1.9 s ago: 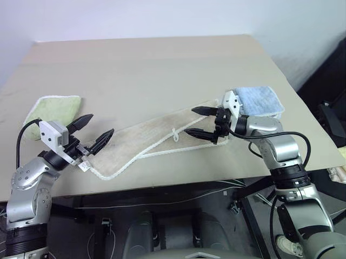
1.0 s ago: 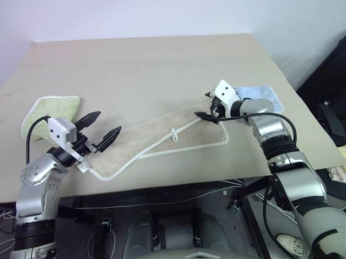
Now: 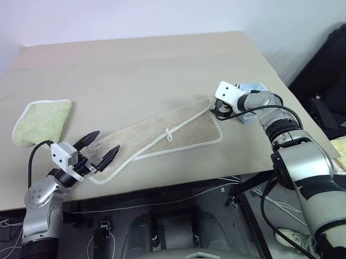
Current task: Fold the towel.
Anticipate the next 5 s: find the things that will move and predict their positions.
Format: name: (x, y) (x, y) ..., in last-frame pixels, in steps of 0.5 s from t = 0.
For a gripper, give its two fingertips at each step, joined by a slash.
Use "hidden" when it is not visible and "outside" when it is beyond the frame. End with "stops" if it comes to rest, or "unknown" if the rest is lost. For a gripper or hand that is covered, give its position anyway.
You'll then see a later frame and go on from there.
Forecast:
beige towel with white trim: (151, 138) (151, 138) (151, 137) (154, 134) (154, 121) (148, 112) (148, 110) (151, 110) (149, 109) (142, 93) (150, 63)
left gripper: (100, 131)/(120, 145) (97, 131)/(118, 145) (93, 132)/(115, 147) (92, 135)/(113, 151) (110, 142)/(127, 162) (112, 144)/(129, 165) (114, 154)/(128, 175) (119, 158)/(128, 173) (115, 152)/(116, 154) (80, 92)/(81, 95) (61, 49)/(62, 51)
right gripper: (217, 94)/(209, 110) (211, 98)/(206, 108) (206, 99)/(205, 101) (208, 84)/(207, 87) (200, 56)/(198, 58) (201, 32)/(199, 35) (203, 28)/(201, 30) (205, 29)/(203, 32) (209, 34)/(207, 36) (221, 34)/(219, 37) (242, 15)/(240, 17)

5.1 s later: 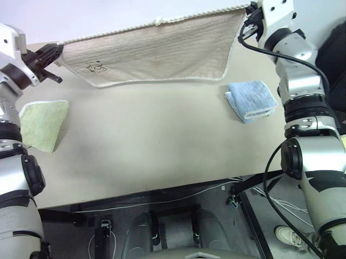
beige towel with white trim: (156, 53) (152, 111) (153, 127) (151, 131) (149, 135) (148, 134) stops
left gripper: (62, 45)/(63, 47) (75, 111)/(76, 114) (78, 130)/(80, 132) (76, 130)/(78, 132) (73, 130)/(75, 132) (78, 127)/(80, 130) (77, 124)/(83, 128) (78, 118)/(93, 126) (83, 108)/(103, 119) (96, 109)/(114, 122) (109, 111)/(126, 125)
right gripper: (249, 5)/(247, 8) (231, 110)/(231, 113) (236, 132)/(235, 136) (231, 124)/(229, 128) (225, 116)/(224, 121) (220, 109)/(218, 113) (218, 104)/(214, 111) (220, 106)/(212, 117) (232, 121)/(221, 123) (226, 126)/(217, 123) (220, 131)/(212, 123)

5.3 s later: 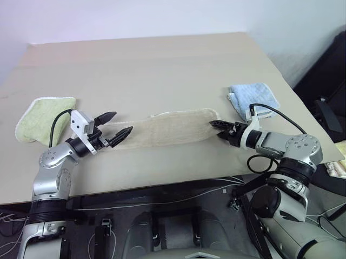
beige towel with white trim: (149, 132) (158, 133) (169, 135) (180, 137) (168, 137) (163, 137) stops
left gripper: (116, 112)/(133, 127) (118, 110)/(134, 124) (121, 107)/(137, 121) (123, 105)/(139, 118) (124, 106)/(139, 120) (129, 101)/(144, 115) (142, 89)/(155, 103) (162, 95)/(170, 105) (168, 109)/(174, 117) (174, 124)/(177, 129) (157, 114)/(162, 122)
right gripper: (217, 134)/(209, 122) (225, 133)/(221, 126) (236, 131)/(233, 127) (247, 129)/(245, 127) (206, 135)/(204, 134) (190, 133)/(188, 133) (195, 116)/(190, 120) (199, 108)/(194, 111) (197, 115)/(194, 118) (195, 122)/(193, 125) (189, 122)/(186, 128)

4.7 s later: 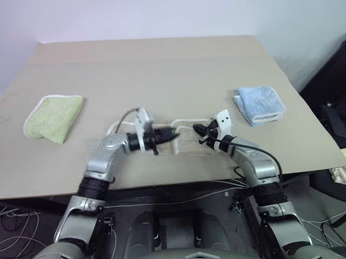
beige towel with white trim: (162, 138) (162, 138) (162, 138) (165, 139) (171, 140) (167, 139) (169, 135) (181, 132) (189, 135) stops
left gripper: (177, 129)/(179, 134) (146, 121)/(149, 128) (118, 139)/(115, 145) (115, 136)/(111, 146) (123, 128)/(116, 145) (122, 133)/(119, 140) (134, 124)/(133, 127) (169, 116)/(168, 118) (201, 128)/(200, 130) (208, 134)/(207, 136) (201, 138)/(200, 140)
right gripper: (194, 125)/(192, 127) (185, 121)/(181, 131) (175, 117)/(168, 137) (174, 118)/(167, 139) (176, 118)/(168, 140) (177, 116)/(169, 137) (188, 104)/(177, 123) (227, 85)/(207, 95) (264, 81)/(239, 85) (259, 90)/(236, 93) (230, 105)/(216, 108)

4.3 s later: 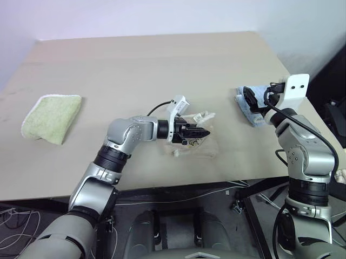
beige towel with white trim: (190, 135) (189, 136) (188, 137) (187, 138) (185, 139) (186, 138) (188, 138) (187, 138) (184, 139) (201, 111) (243, 77)
left gripper: (210, 132)/(209, 134) (204, 136)/(203, 138) (197, 141)/(196, 142) (191, 145)/(191, 146) (180, 137)/(182, 140) (159, 124)/(165, 131) (143, 129)/(153, 140) (140, 135)/(151, 147) (135, 135)/(148, 146) (141, 132)/(153, 144) (147, 129)/(159, 141)
right gripper: (270, 84)/(244, 87) (242, 99)/(224, 102) (213, 115)/(204, 117) (190, 127)/(187, 129) (194, 120)/(187, 125) (207, 118)/(195, 124) (214, 131)/(203, 131) (208, 139)/(199, 136) (199, 144)/(192, 142) (208, 118)/(204, 115) (242, 83)/(240, 80)

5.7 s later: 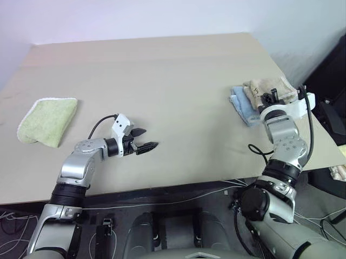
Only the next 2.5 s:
beige towel with white trim: (270, 94) (266, 96) (262, 100) (263, 100) stops
left gripper: (146, 130)/(158, 143) (148, 130)/(159, 142) (148, 130)/(160, 142) (148, 126)/(160, 139) (147, 122)/(160, 136) (142, 125)/(155, 140)
right gripper: (264, 98)/(262, 94) (259, 103)/(257, 100) (256, 110)/(254, 106) (243, 111)/(238, 113) (225, 113)/(218, 123) (202, 107)/(194, 127)

